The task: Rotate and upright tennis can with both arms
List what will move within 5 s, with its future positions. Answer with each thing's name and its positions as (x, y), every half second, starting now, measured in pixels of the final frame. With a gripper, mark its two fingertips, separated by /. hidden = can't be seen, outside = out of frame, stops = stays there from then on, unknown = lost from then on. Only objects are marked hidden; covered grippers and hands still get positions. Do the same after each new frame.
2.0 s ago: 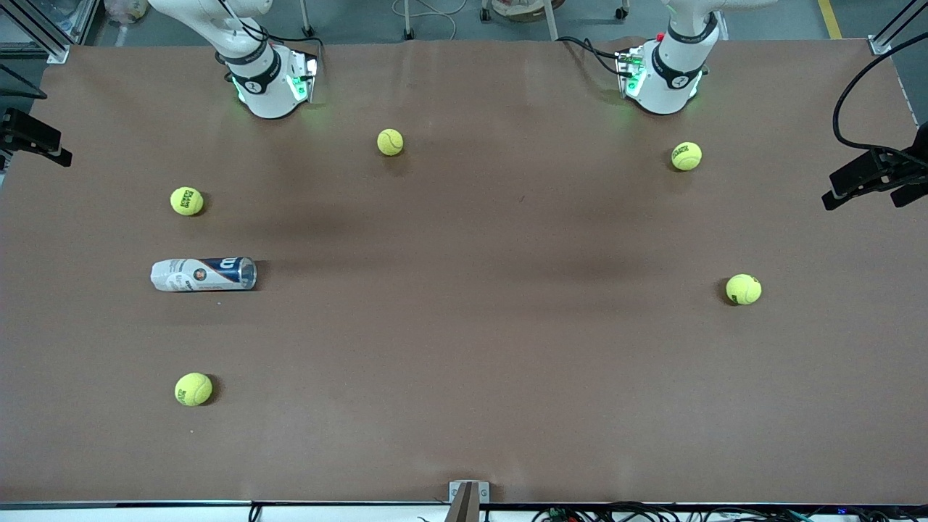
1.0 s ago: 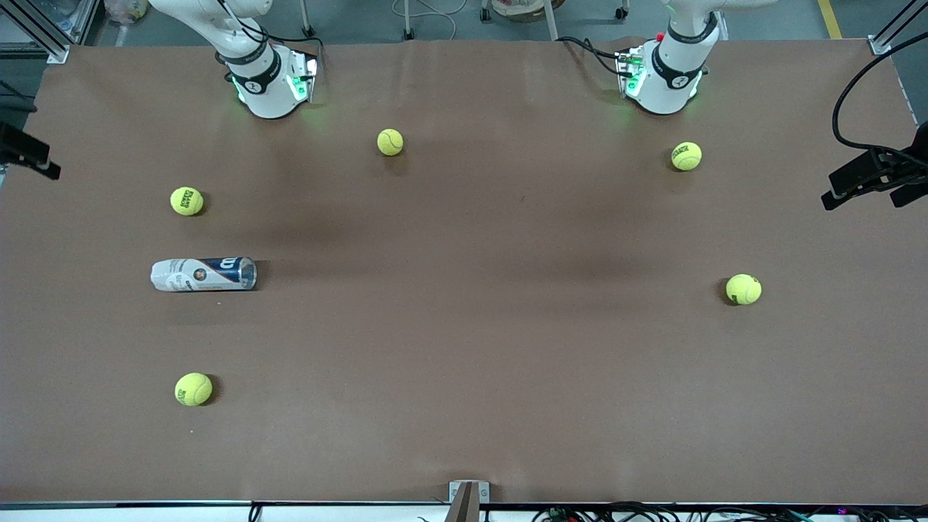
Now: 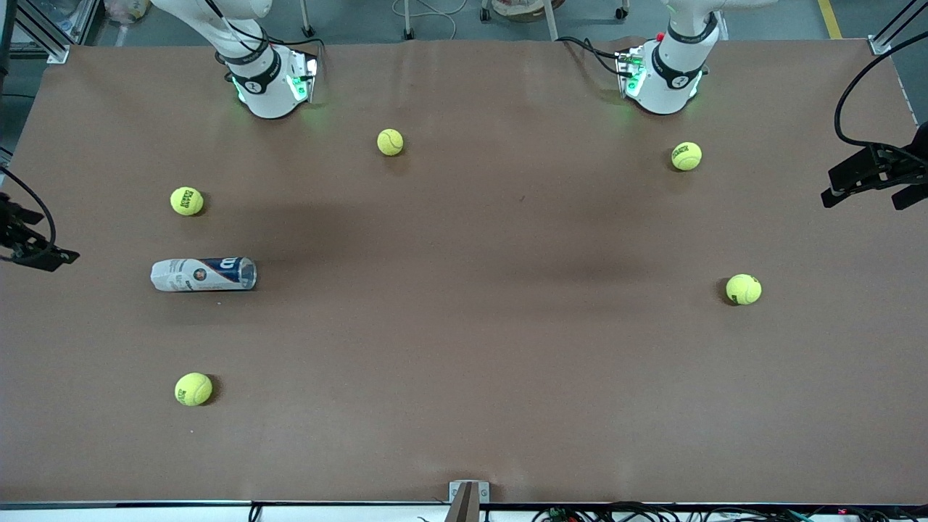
white and blue tennis ball can: (204, 274) (204, 274) (204, 274) (204, 274) (204, 274) (204, 274) (204, 272) (206, 268) (248, 267) (334, 255) (416, 243)
robot's right gripper: (40, 221)/(73, 257) (111, 221)/(121, 268) (157, 235)/(160, 278) (189, 246)/(186, 285) (195, 254)/(192, 291) (199, 257)/(196, 293) (202, 260)/(202, 286) (201, 256)/(203, 278) (242, 257)/(244, 281) (328, 247)/(330, 271) (411, 232)/(415, 256)

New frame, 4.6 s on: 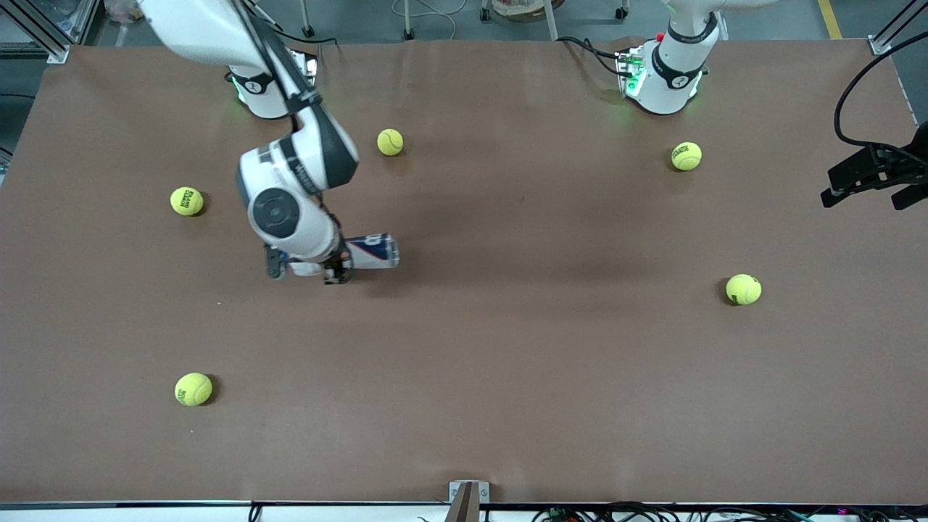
white and blue tennis ball can: (345, 254) (426, 242) (487, 260) (509, 274) (516, 279) (521, 282) (521, 284) stops
robot's left gripper: (827, 201)/(893, 203) (827, 201)/(893, 203) (827, 201)/(893, 203) (827, 201)/(893, 203) (811, 204)/(873, 208) (717, 235)/(768, 237) (624, 264)/(663, 263) (606, 285)/(630, 282) (573, 303)/(587, 299) (568, 299)/(577, 297) (548, 299)/(556, 297)
robot's right gripper: (339, 245)/(341, 270) (420, 233)/(424, 258) (482, 252)/(483, 275) (505, 267)/(506, 289) (513, 273)/(513, 296) (516, 268)/(516, 301) (524, 258)/(526, 292) (528, 247)/(530, 283) (475, 255)/(485, 298) (336, 261)/(371, 297) (198, 287)/(249, 303)

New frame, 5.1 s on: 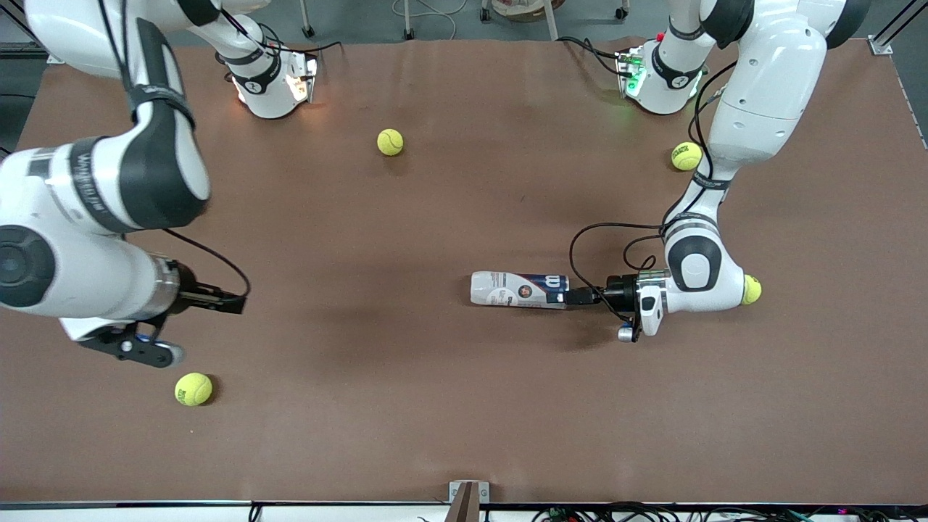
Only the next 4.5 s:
white and blue tennis ball can: (521, 290) (526, 294) (566, 285) (549, 264) (484, 244) stops
robot's left gripper: (548, 299)/(555, 297) (556, 303)/(556, 303) (596, 292)/(597, 292) (551, 269)/(553, 269) (474, 250)/(476, 249) (465, 247)/(468, 246) (447, 250)/(480, 241) (473, 238)/(524, 226) (633, 254)/(692, 241) (780, 211)/(845, 206)
robot's right gripper: (187, 287)/(238, 302) (130, 274)/(182, 278) (80, 251)/(134, 250) (50, 244)/(107, 243) (46, 239)/(104, 238) (34, 203)/(95, 202) (26, 175)/(88, 174) (20, 161)/(83, 159) (21, 160)/(84, 157) (27, 160)/(90, 156)

